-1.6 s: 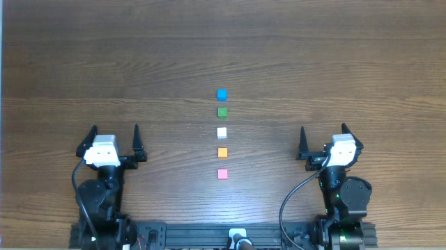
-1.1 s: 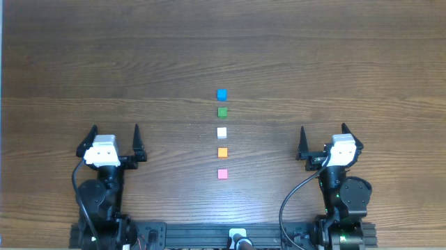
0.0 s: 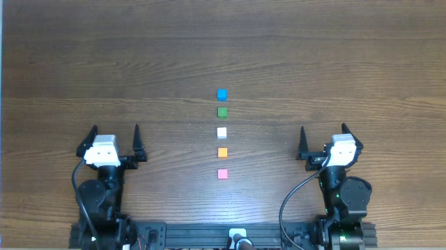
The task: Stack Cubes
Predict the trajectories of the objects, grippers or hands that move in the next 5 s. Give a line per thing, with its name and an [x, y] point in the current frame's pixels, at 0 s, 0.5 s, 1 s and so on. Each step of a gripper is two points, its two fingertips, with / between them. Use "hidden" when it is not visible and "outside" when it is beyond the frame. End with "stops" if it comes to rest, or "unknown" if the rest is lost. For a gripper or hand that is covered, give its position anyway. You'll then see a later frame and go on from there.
robot's left gripper: [97, 127]/[136, 126] [100, 124]/[137, 124] [93, 129]/[131, 127] [156, 124]/[195, 133] [214, 151]/[246, 161] [205, 175]/[240, 170] [203, 174]/[235, 170] [206, 173]/[238, 172] [207, 174]/[239, 174] [209, 174]/[237, 175] [217, 174]/[229, 174]

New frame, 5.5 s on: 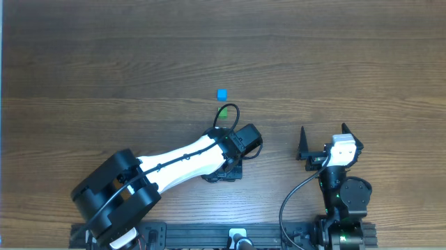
robot's left gripper: [220, 174]/[226, 174] [212, 174]/[219, 174] [219, 139]/[226, 139] [217, 129]/[224, 129] stops

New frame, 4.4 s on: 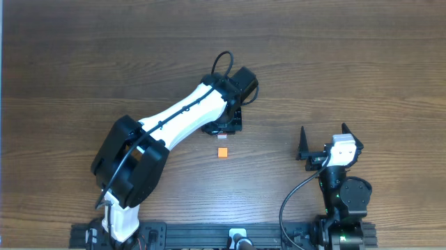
robot's left gripper: [219, 131]/[225, 131] [219, 131]/[225, 131] [219, 131]/[225, 131] [219, 131]/[225, 131] [219, 131]/[225, 131] [218, 131]/[226, 131] [215, 131]/[230, 131] [205, 133]/[236, 132] [204, 144]/[238, 145] [212, 154]/[242, 153] [211, 153]/[239, 152]

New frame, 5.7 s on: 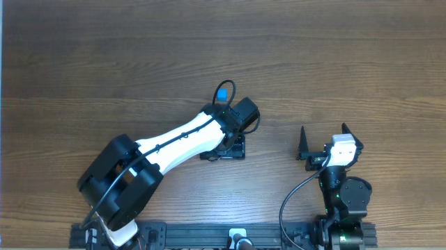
robot's left gripper: [212, 154]/[235, 154] [213, 155]/[234, 155] [216, 155]/[231, 155] [217, 155]/[229, 155] [220, 155]/[226, 155] [216, 158]/[222, 158] [221, 138]/[228, 138] [218, 125]/[225, 125] [219, 127]/[225, 127] stops

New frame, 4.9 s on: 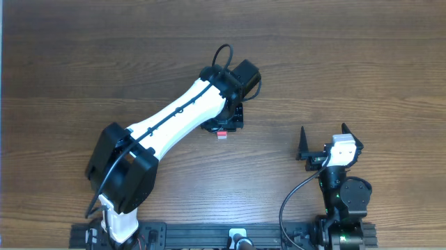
robot's left gripper: [219, 129]/[226, 128] [219, 129]/[226, 129] [219, 130]/[225, 130] [219, 130]/[226, 130] [219, 130]/[226, 130] [218, 130]/[227, 130] [209, 130]/[237, 129] [176, 98]/[211, 92] [75, 89]/[116, 66] [20, 124]/[58, 93] [36, 137]/[72, 114]

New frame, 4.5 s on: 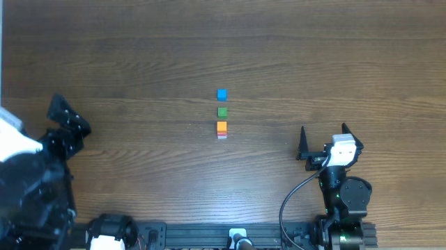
robot's left gripper: [20, 124]/[58, 93] [36, 137]/[72, 114] [74, 135]/[107, 123] [103, 131]/[130, 121] [110, 128]/[132, 120] [114, 132]/[136, 122] [110, 133]/[132, 122] [104, 127]/[140, 126] [106, 125]/[144, 128] stops
robot's right gripper: [304, 127]/[342, 124] [304, 127]/[342, 124] [304, 127]/[342, 124] [304, 127]/[342, 124] [304, 127]/[342, 124] [304, 127]/[342, 124] [304, 127]/[342, 124] [304, 127]/[342, 124] [304, 127]/[342, 124] [304, 127]/[342, 124] [299, 125]/[334, 119]

